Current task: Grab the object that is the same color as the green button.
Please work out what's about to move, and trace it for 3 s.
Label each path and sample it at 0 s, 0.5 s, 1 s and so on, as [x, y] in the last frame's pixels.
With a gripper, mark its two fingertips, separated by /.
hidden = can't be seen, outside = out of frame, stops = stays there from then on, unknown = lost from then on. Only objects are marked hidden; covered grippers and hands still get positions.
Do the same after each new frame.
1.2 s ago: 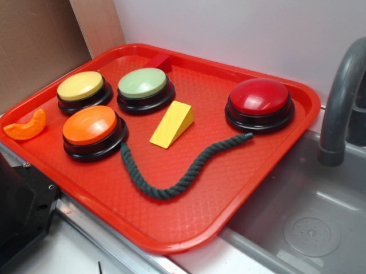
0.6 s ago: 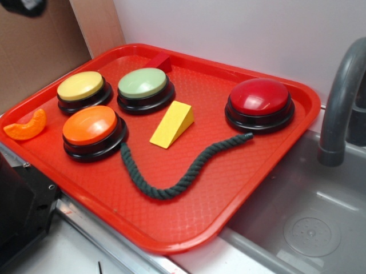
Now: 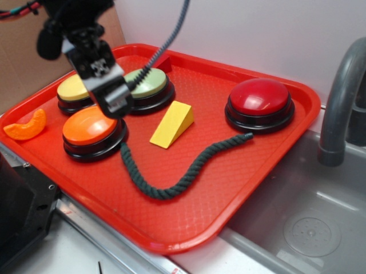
dark green rope: [178, 167] [178, 167] [178, 167] [178, 167] [174, 158] [169, 147] [163, 136]
robot's right gripper: [101, 74]/[123, 102] [157, 120]/[180, 150] [185, 153]/[207, 189] [206, 156]/[228, 189] [210, 165]/[229, 191] [203, 175]/[211, 189] [182, 162]/[187, 172]

